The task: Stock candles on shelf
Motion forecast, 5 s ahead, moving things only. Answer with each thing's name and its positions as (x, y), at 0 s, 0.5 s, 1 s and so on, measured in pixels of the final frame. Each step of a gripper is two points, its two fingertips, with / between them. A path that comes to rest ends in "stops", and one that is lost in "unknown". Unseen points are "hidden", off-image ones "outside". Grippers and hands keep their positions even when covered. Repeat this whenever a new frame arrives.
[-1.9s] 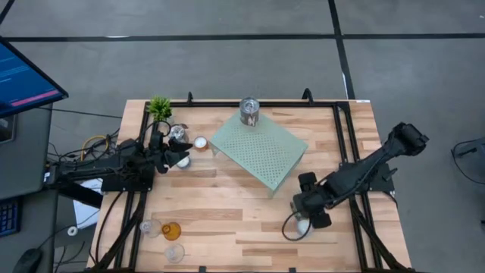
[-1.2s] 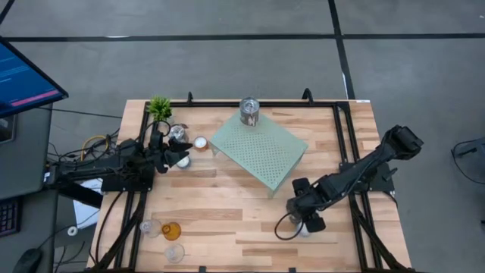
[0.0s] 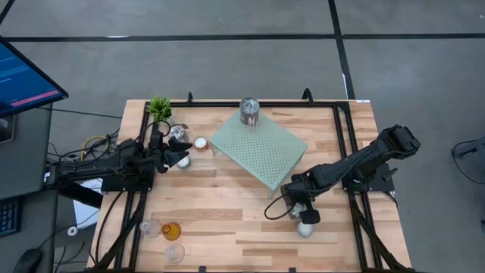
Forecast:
silver candle jar with label: (297, 209) (296, 209) (296, 209) (296, 206) (297, 204) (301, 203) (302, 202) hidden hidden (285, 137) (284, 138)
robot's right gripper: (302, 217)/(297, 198) (296, 216)/(291, 197) (302, 218)/(297, 199) (302, 213)/(297, 195) (304, 211)/(299, 195) (314, 213)/(307, 196) (316, 207)/(307, 189) (307, 186)/(300, 167) (300, 151)/(291, 135) (289, 142)/(276, 132) (288, 144)/(274, 133)

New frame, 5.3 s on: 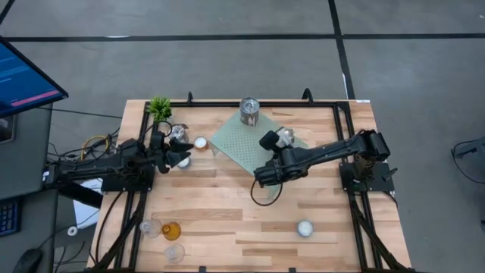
silver candle jar with label: (283, 139) (280, 140) (277, 141) (276, 140) (275, 139) (274, 139) (271, 139) stops
robot's left gripper: (194, 146)/(191, 154) (195, 146)/(191, 154) (194, 146)/(191, 154) (194, 146)/(191, 153) (194, 146)/(191, 153) (194, 146)/(191, 153) (194, 146)/(191, 153) (194, 146)/(191, 153) (194, 146)/(191, 153) (194, 146)/(191, 153) (185, 127)/(182, 132)
robot's right gripper: (287, 146)/(273, 134) (285, 151)/(273, 136) (282, 147)/(290, 124) (291, 136)/(297, 122) (285, 134)/(290, 123) (279, 139)/(282, 130) (283, 134)/(283, 133) (284, 134)/(284, 133) (287, 131)/(289, 124) (293, 134)/(293, 125) (294, 123)/(295, 115)

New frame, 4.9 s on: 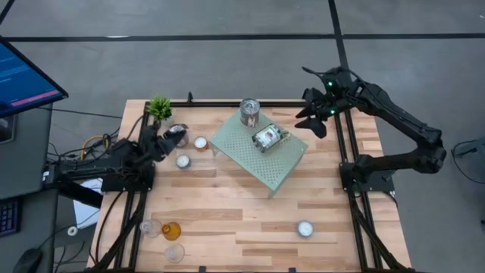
robot's left gripper: (187, 131)/(184, 136) (183, 124)/(180, 127) (209, 126)/(207, 130) (249, 148)/(254, 147) (250, 139)/(254, 137) (251, 143)/(255, 140) (252, 140)/(255, 137) (252, 137)/(254, 135) (254, 142)/(256, 140) (253, 152)/(255, 149) (251, 140)/(253, 137)
robot's right gripper: (295, 126)/(295, 117) (290, 119)/(291, 111) (289, 118)/(291, 111) (287, 122)/(290, 116) (283, 123)/(286, 117) (280, 126)/(282, 120) (275, 133)/(276, 127) (276, 133)/(276, 130) (276, 136)/(277, 133) stops

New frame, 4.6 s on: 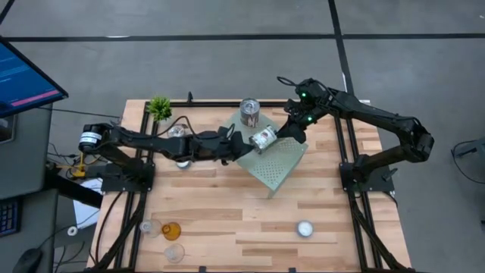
robot's left gripper: (252, 148)/(255, 146) (251, 140)/(253, 138) (251, 140)/(253, 137) (250, 138)/(252, 136) (251, 138)/(253, 135) (252, 140)/(254, 137) (254, 145)/(256, 143) (254, 151)/(256, 149) (251, 158)/(254, 157) (244, 143)/(244, 143) (247, 144)/(248, 144)
robot's right gripper: (277, 136)/(277, 133) (273, 139)/(274, 136) (273, 138)/(273, 137) (271, 139)/(271, 137) (267, 145)/(267, 144) (269, 140)/(269, 140) (272, 137)/(272, 137) (271, 145)/(271, 145) (273, 142)/(273, 142) (279, 131)/(279, 131) (280, 129)/(282, 126)

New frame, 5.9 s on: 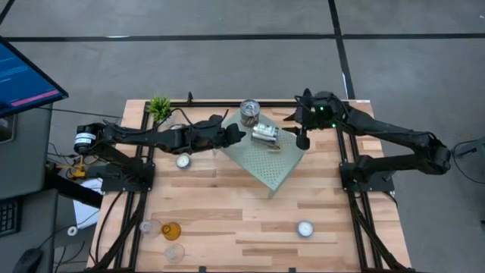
robot's left gripper: (246, 134)/(246, 134) (246, 133)/(246, 133) (246, 133)/(246, 133) (246, 133)/(246, 133) (248, 139)/(248, 139) (248, 137)/(248, 137) (250, 138)/(250, 138) (232, 122)/(232, 122) (243, 130)/(243, 130) (244, 130)/(244, 130) (246, 133)/(246, 133)
robot's right gripper: (282, 128)/(283, 120) (277, 129)/(277, 122) (276, 130)/(275, 128) (276, 132)/(276, 131) (275, 130)/(275, 130) (273, 132)/(273, 132) (267, 131)/(267, 131) (279, 124)/(279, 124) (281, 128)/(281, 128) (276, 130)/(276, 130) (275, 136)/(275, 136)

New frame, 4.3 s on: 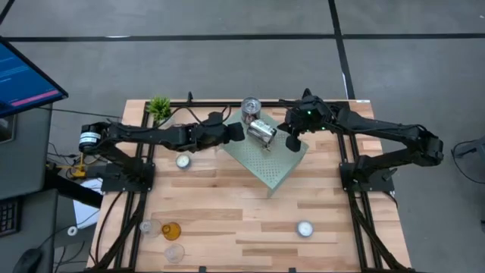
robot's left gripper: (243, 128)/(243, 128) (246, 134)/(246, 134) (246, 133)/(246, 133) (249, 135)/(249, 135) (249, 135)/(249, 135) (249, 135)/(249, 135) (249, 135)/(249, 135) (249, 135)/(249, 135) (251, 141)/(252, 141) stops
robot's right gripper: (277, 127)/(277, 127) (276, 131)/(276, 131) (273, 137)/(273, 137) (266, 138)/(266, 138) (276, 153)/(275, 144) (278, 158)/(277, 149) (281, 146)/(282, 139) (281, 131)/(282, 122) (282, 138)/(282, 129) (278, 141)/(280, 132) (275, 137)/(275, 135)

